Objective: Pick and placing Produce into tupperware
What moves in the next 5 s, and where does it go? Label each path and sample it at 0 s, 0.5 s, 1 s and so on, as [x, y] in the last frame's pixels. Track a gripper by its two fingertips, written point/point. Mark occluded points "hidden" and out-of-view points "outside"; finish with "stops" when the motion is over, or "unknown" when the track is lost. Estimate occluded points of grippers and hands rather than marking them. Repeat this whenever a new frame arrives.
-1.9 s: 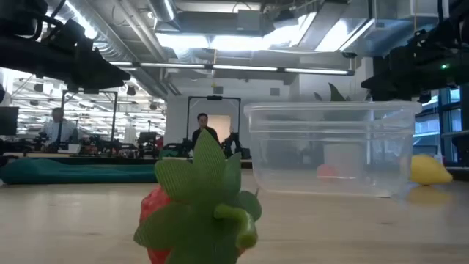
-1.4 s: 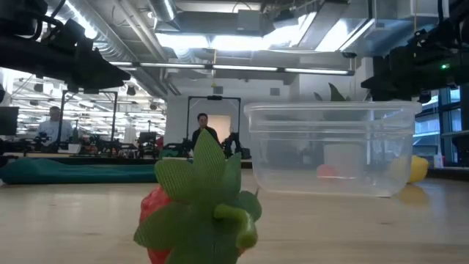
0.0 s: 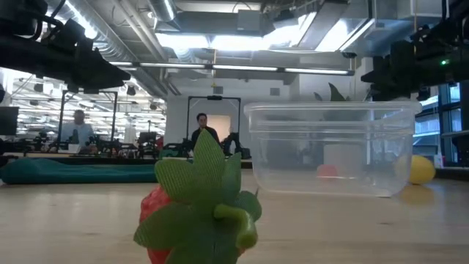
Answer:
yellow lemon: [415, 169] [413, 169] [411, 169] [418, 170] [427, 170] [425, 170] [417, 170] [417, 170] [426, 170] [430, 170] [411, 169]
robot's right gripper: [360, 79]/[369, 87] [361, 64]/[368, 76] [359, 57]/[365, 75] [361, 44]/[359, 71] [362, 57]/[365, 78] [360, 53]/[363, 69] [396, 87]/[393, 101] [397, 120]/[392, 121] [412, 125]/[429, 122] [411, 124]/[426, 123] [395, 122]/[411, 124]

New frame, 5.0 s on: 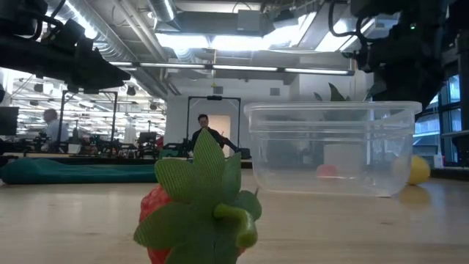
yellow lemon: [411, 169] [403, 169] [405, 169] [391, 169] [385, 169] [392, 169] [389, 169] [392, 169] [381, 151] [354, 105] [317, 64]
clear plastic container: [332, 148] [332, 148] [337, 134] [339, 121] [336, 121] [320, 129] [325, 122] [325, 123] [320, 129] [310, 143] [308, 146]
robot's right gripper: [395, 122]/[411, 124] [403, 146]/[405, 140] [413, 174]/[419, 163] [412, 191]/[423, 184] [403, 188]/[414, 181] [383, 184]/[390, 181] [384, 186]/[393, 183] [387, 185]/[392, 183] [388, 186]/[393, 184] [362, 130]/[367, 135] [301, 43]/[303, 65]

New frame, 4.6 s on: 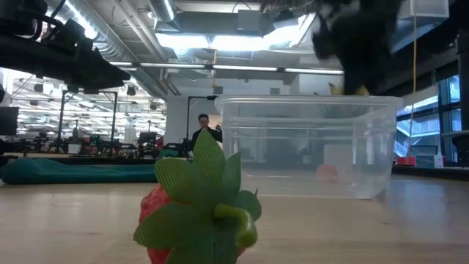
yellow lemon: [349, 96] [309, 56] [322, 128] [333, 160] [343, 165] [353, 169] stops
robot's right gripper: [345, 104]/[350, 113] [303, 58]/[304, 78] [320, 106]/[315, 123] [322, 99]/[314, 118] [320, 44]/[312, 62] [336, 97]/[327, 110] [332, 134]/[321, 144] [325, 148]/[315, 155] [327, 156]/[315, 159] [326, 175]/[316, 175] [325, 175]/[319, 176]

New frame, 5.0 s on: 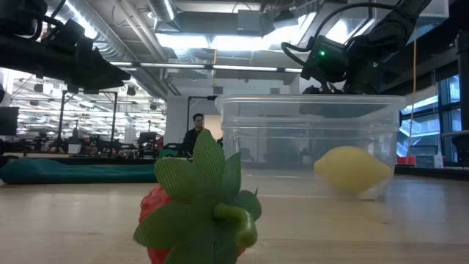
small pink fruit: hidden [299, 80] [298, 44] [312, 77] [287, 142] hidden hidden hidden hidden hidden hidden
robot's right gripper: [325, 175]/[319, 176] [305, 104]/[302, 108] [296, 28]/[290, 38] [318, 74]/[310, 87] [325, 111]/[314, 125] [415, 48]/[385, 85] outside outside outside outside outside

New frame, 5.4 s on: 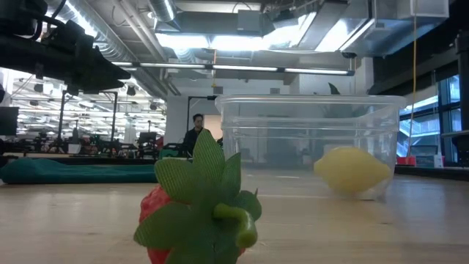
small red strawberry: hidden hidden hidden hidden [304, 50] [296, 125] [287, 176] stops
robot's right gripper: outside outside outside outside/[315, 5] [304, 60]/[301, 71] [303, 78]/[301, 89] [316, 57]/[312, 76] outside outside outside outside

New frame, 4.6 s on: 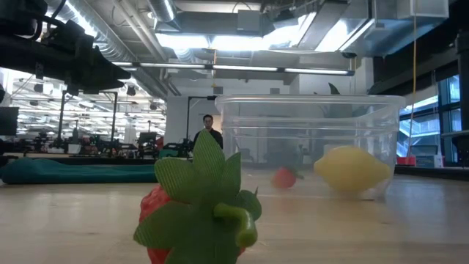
small red strawberry: [285, 177] [285, 177] [285, 177] [285, 177] [285, 177] [285, 177] [285, 177] [285, 177] [285, 177] [280, 178] [274, 178]
small dark berry: hidden hidden hidden hidden hidden hidden hidden [317, 73] [314, 103] hidden hidden
robot's right gripper: outside outside outside outside outside outside outside [318, 74]/[317, 79] [312, 105]/[311, 111] [312, 101]/[310, 114] [255, 4]/[263, 23]

